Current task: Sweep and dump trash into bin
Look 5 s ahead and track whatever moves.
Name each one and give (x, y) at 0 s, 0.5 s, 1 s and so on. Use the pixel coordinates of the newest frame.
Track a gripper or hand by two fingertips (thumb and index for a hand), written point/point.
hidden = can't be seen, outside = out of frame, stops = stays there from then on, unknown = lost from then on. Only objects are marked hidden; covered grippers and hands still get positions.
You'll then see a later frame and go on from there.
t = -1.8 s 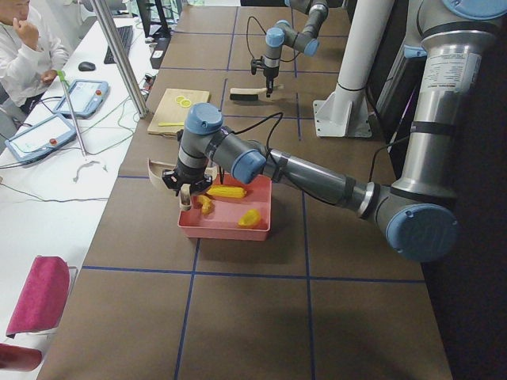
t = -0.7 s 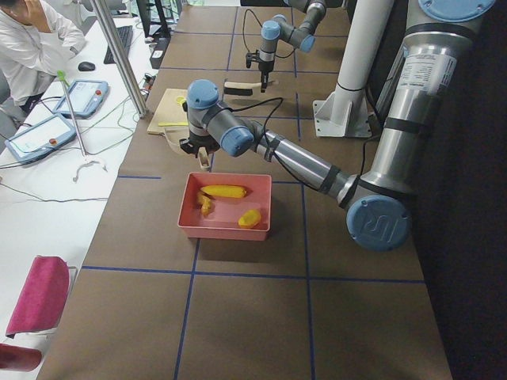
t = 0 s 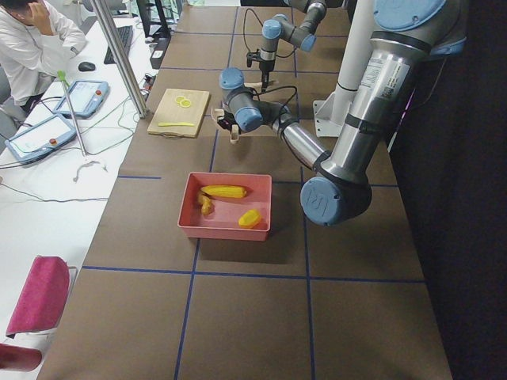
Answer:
beige dustpan: (234, 120) (243, 123) (251, 125) (257, 127) stops
human hand: (32, 10)/(32, 3) (35, 10)/(35, 2) (38, 10)/(39, 1) (40, 9)/(41, 1) (41, 10)/(43, 1) (43, 10)/(45, 1) (45, 10)/(46, 2) stops
robot's left gripper: (235, 133)/(242, 133) (246, 134)/(253, 135) (253, 136)/(260, 136) (254, 138)/(260, 138) (250, 136)/(263, 137) (245, 130)/(264, 131) (236, 124)/(256, 126) (208, 137)/(229, 137) (181, 175)/(203, 170) (176, 234)/(195, 217) (194, 283)/(204, 254)

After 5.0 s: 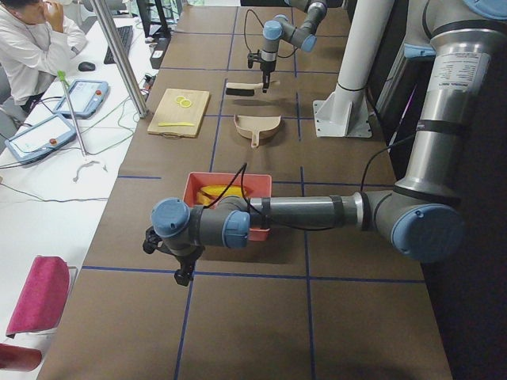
hand brush with black bristles: (245, 88) (244, 86) (244, 80) (244, 72) (245, 61) (247, 45) (251, 39) (255, 37) (257, 38) stops
human hand: (46, 13)/(44, 4) (55, 14)/(62, 5) (49, 15)/(54, 5) (41, 15)/(43, 6) (36, 14)/(36, 6) stops
robot's left gripper: (194, 283)/(204, 254) (192, 287)/(201, 258) (198, 287)/(208, 258) (215, 296)/(225, 268) (223, 291)/(232, 263) (221, 280)/(229, 252) (220, 276)/(229, 249) (220, 275)/(229, 248) (219, 274)/(229, 246) stops
robot's right gripper: (264, 93)/(264, 90) (263, 92)/(263, 89) (263, 91)/(263, 88) (264, 81)/(264, 79) (260, 66)/(260, 63) (261, 48)/(261, 46) (270, 40)/(269, 38) (272, 42)/(272, 40) (273, 42)/(273, 40) (273, 43)/(273, 40) (269, 38)/(269, 31)

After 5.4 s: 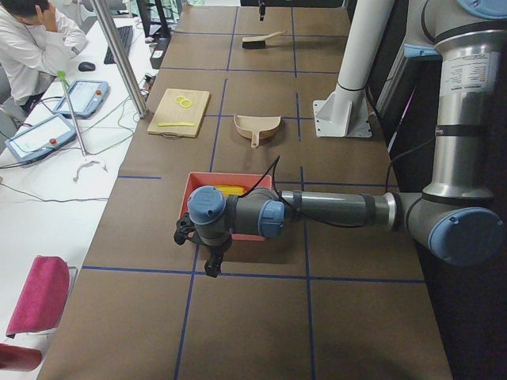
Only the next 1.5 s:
robot's right gripper: (259, 18)/(259, 11) (260, 3)/outside (262, 7)/outside (261, 7)/(260, 1)

